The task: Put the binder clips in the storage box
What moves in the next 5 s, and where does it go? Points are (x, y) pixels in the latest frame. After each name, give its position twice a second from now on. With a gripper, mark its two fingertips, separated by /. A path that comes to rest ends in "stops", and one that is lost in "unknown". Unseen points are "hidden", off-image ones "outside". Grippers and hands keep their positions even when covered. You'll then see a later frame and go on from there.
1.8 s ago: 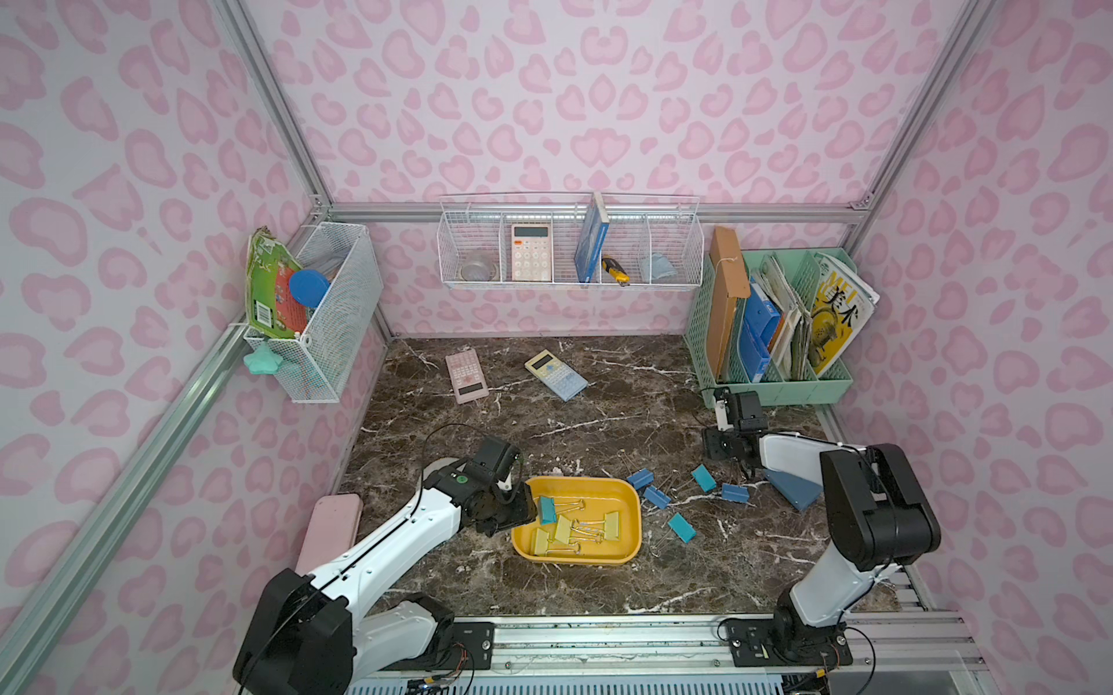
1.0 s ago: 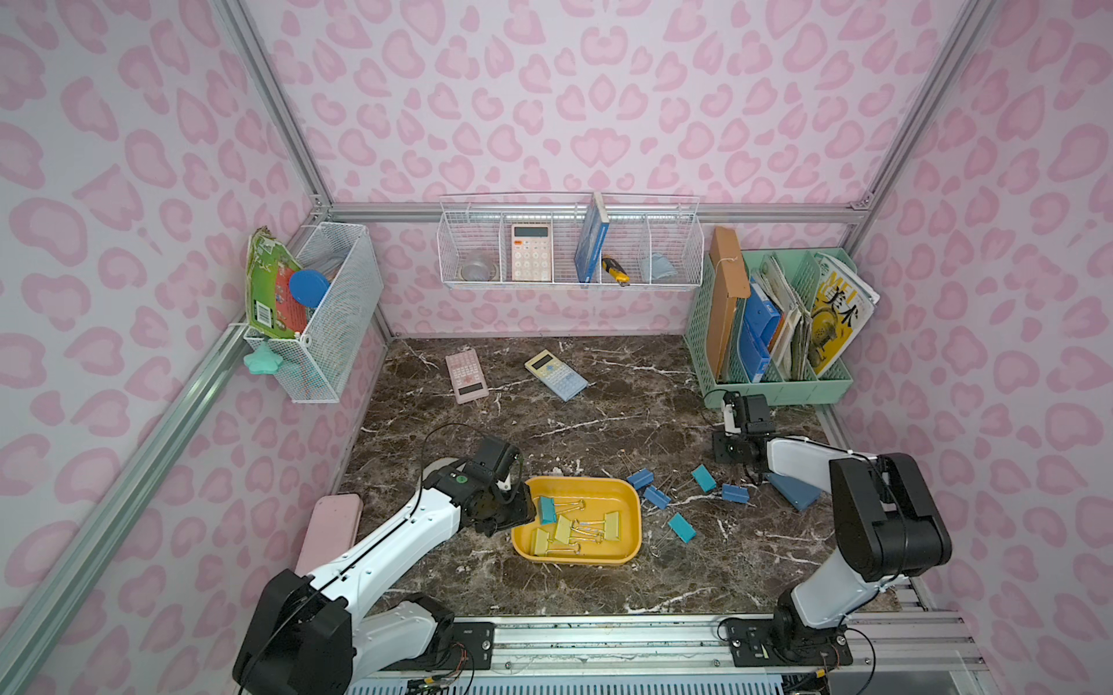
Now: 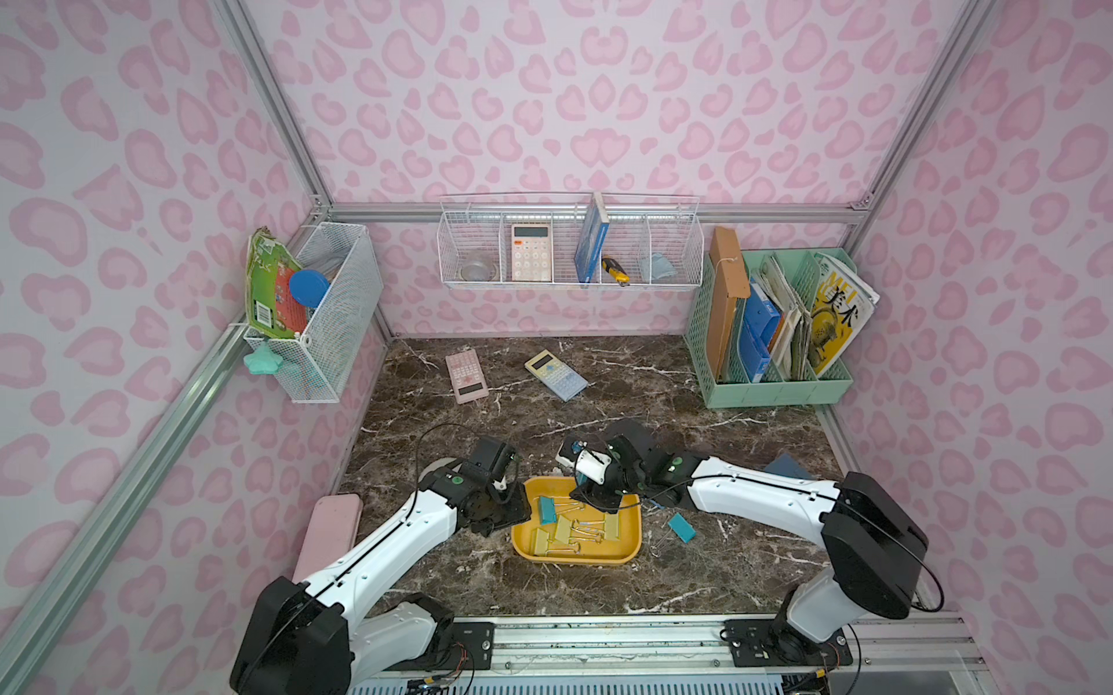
robot's right gripper: (571, 496)/(579, 475) (554, 504)/(560, 483) (580, 473)/(598, 444) (690, 457)/(729, 457) (706, 477)/(745, 481) (696, 470)/(735, 478) (675, 485)/(708, 499) (678, 465)/(710, 480) (673, 457)/(702, 466) (675, 460)/(702, 464) (679, 445)/(701, 448)

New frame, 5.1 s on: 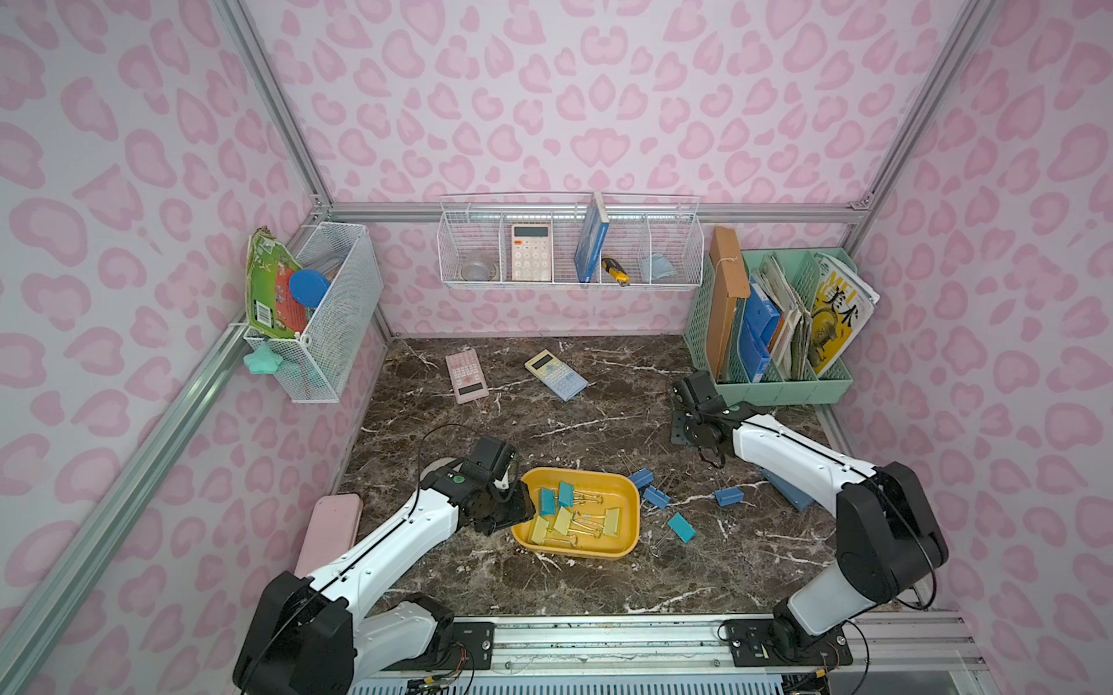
robot's right gripper: (675, 428)/(698, 431) (575, 470)/(591, 454) (569, 507)/(579, 486) (582, 480)/(600, 455) (676, 517)/(678, 518) (702, 557)/(704, 557) (686, 517)/(688, 518) (671, 503)/(703, 513) (654, 514)/(684, 519) (655, 513)/(680, 516) (647, 485)/(671, 484)

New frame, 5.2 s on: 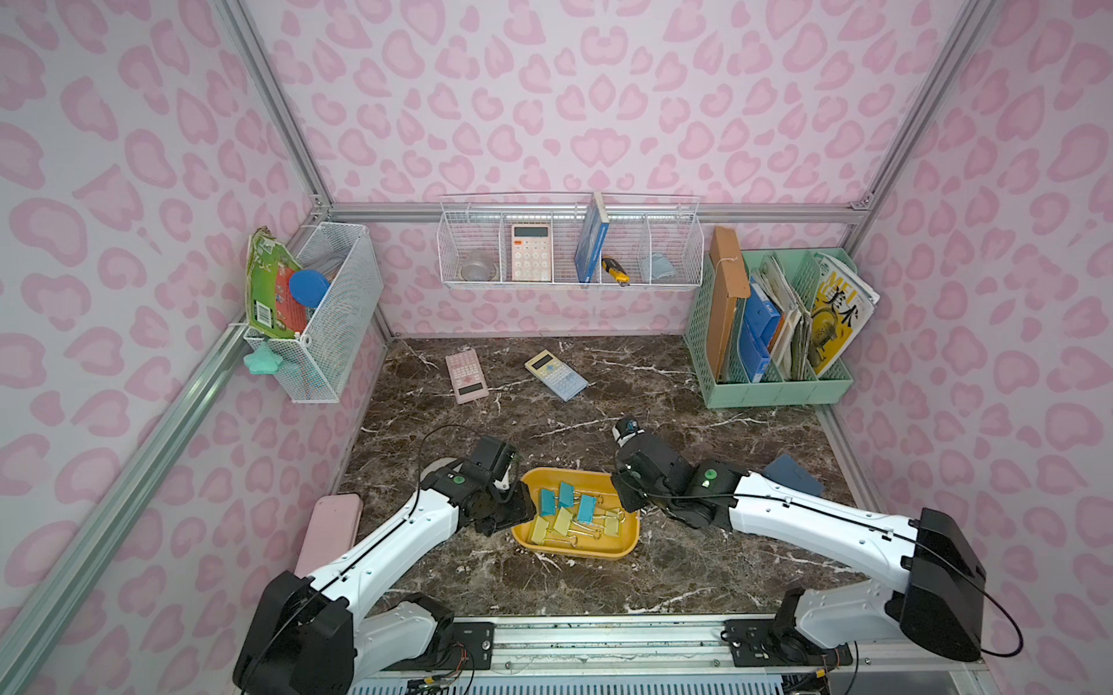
robot's right gripper: (613, 480)/(634, 470) (582, 512)/(594, 492) (594, 513)/(610, 483) (682, 453)/(703, 453) (727, 506)/(738, 511) (723, 492)/(733, 496) (698, 464)/(730, 473) (695, 470)/(728, 471) (696, 463)/(725, 465) (700, 459)/(721, 461) (626, 457)/(644, 445)

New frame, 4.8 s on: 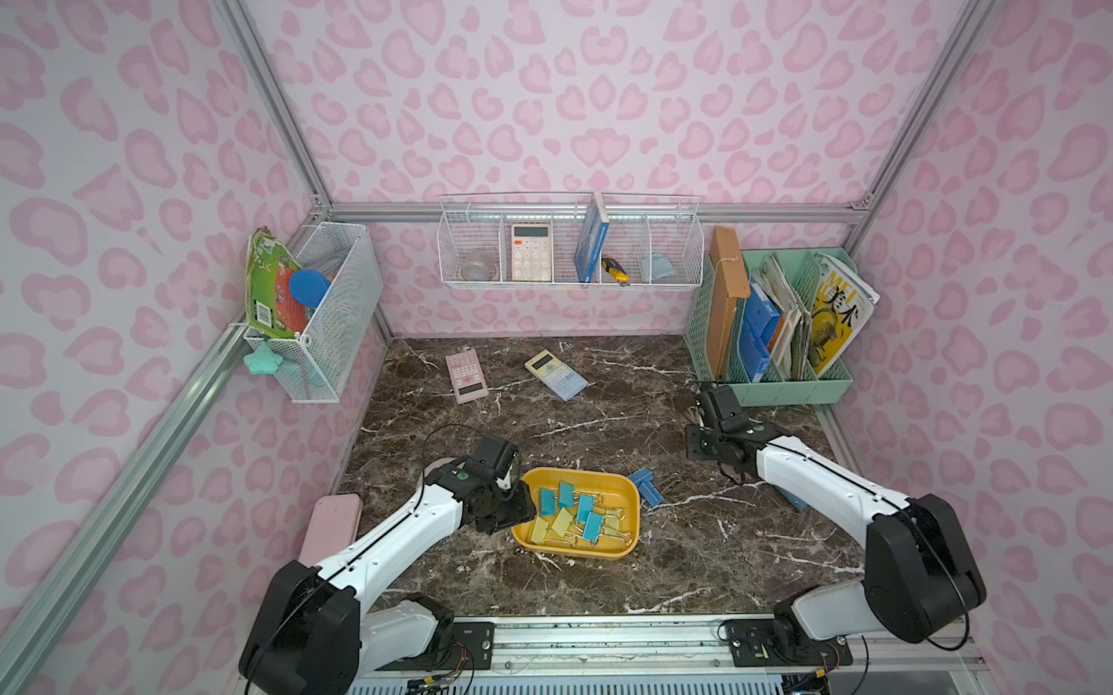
blue binder clip: (650, 493) (650, 493) hidden (650, 493) (650, 493) (650, 493) hidden (664, 464) hidden hidden hidden
robot's right gripper: (688, 440)/(709, 439) (588, 500)/(600, 481) (591, 530)/(600, 508) (613, 473)/(626, 460) (662, 515)/(663, 515) (649, 513)/(650, 514) (664, 477)/(666, 478) (659, 482)/(693, 477) (656, 473)/(687, 461) stops

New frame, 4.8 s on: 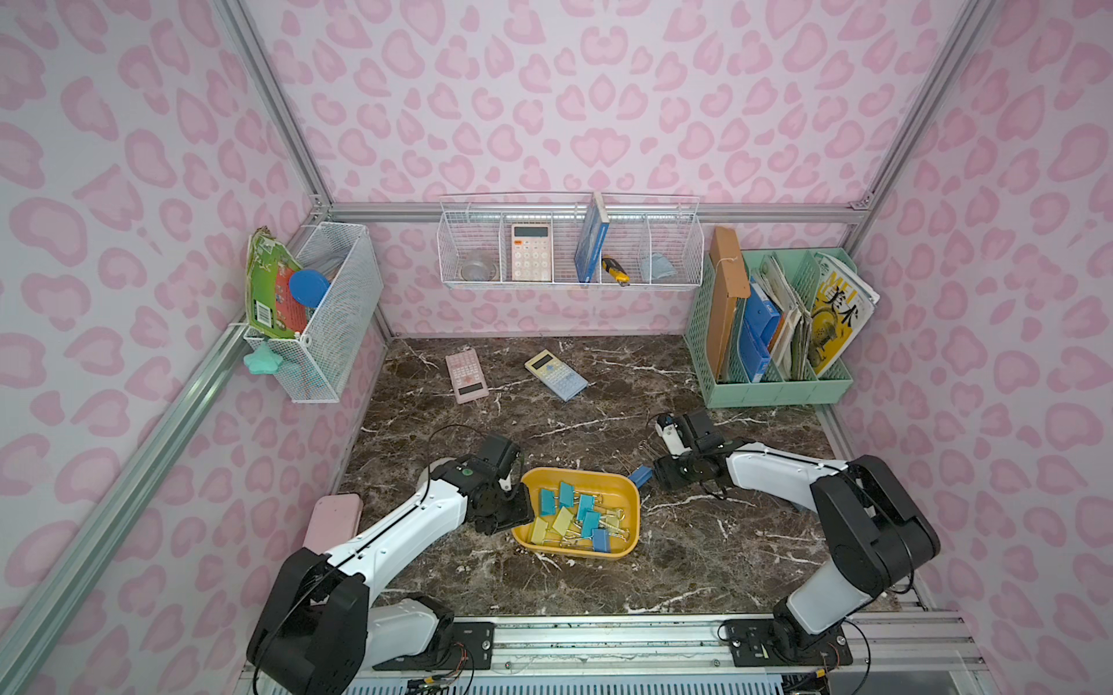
blue binder clip: (640, 474) (640, 474) (639, 476) hidden hidden hidden hidden hidden (583, 513) stops
robot's left gripper: (514, 520)/(536, 514) (513, 522)/(534, 515) (500, 527)/(523, 519) (485, 536)/(507, 526) stops
robot's right gripper: (656, 475)/(681, 464) (658, 470)/(676, 462) (651, 464)/(676, 452) (640, 460)/(668, 451) (633, 491)/(660, 478) (626, 489)/(649, 471) (631, 479)/(644, 469) (614, 466)/(630, 453) (579, 523)/(595, 497) (679, 433)/(692, 431) (657, 416)/(659, 416)

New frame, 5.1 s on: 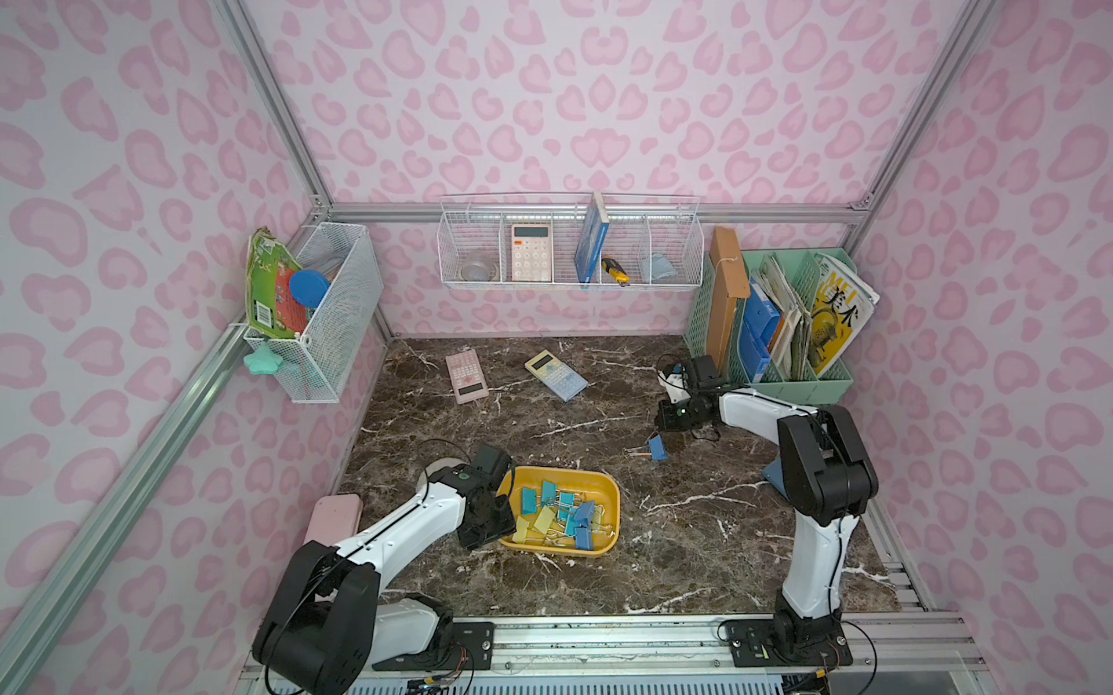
yellow storage box: (558, 511) (558, 511) (558, 511) (558, 511) (558, 511) (561, 509) (560, 506) (556, 506) (556, 506) (572, 503) (590, 494)
teal binder clip: (548, 493) (548, 493) (548, 493) (548, 493) (548, 493) (550, 490) (551, 487) (551, 487) (553, 487) (567, 484) (579, 476)
teal binder clip: (567, 504) (567, 504) (567, 504) (567, 504) (567, 504) (568, 502) hidden hidden (569, 499) (583, 496) (597, 486)
teal binder clip: (572, 521) (572, 521) (572, 521) (572, 521) (572, 521) (573, 520) (573, 520) hidden (572, 520) (588, 517) (606, 506)
blue binder clip: (583, 537) (583, 537) (583, 537) (583, 537) (583, 537) (584, 536) (582, 535) (581, 535) (581, 535) (598, 533) (619, 519)
blue binder clip: (656, 447) (647, 467) hidden hidden hidden hidden hidden hidden (551, 521) (567, 517) (585, 508)
blue binder clip: (583, 513) (583, 513) (583, 513) (583, 513) (583, 513) (586, 510) hidden hidden hidden (616, 507) (626, 497)
robot's left gripper: (489, 536)/(511, 528) (490, 536)/(511, 527) (492, 535)/(513, 526) (494, 534)/(515, 525) (494, 534)/(515, 525) (499, 527)/(521, 518) (491, 503)/(516, 492) (475, 511)/(500, 499) (478, 509)/(503, 496) (488, 504)/(511, 493) (496, 514)/(518, 504)
robot's right gripper: (655, 421)/(656, 421) (659, 460)/(660, 460) (634, 473)/(660, 465) (633, 481)/(661, 468) (632, 472)/(652, 463) (635, 454)/(653, 447) (573, 496)/(584, 478) (543, 521)/(554, 497) (577, 518)/(592, 496) (601, 498)/(613, 490) (617, 475)/(631, 466)

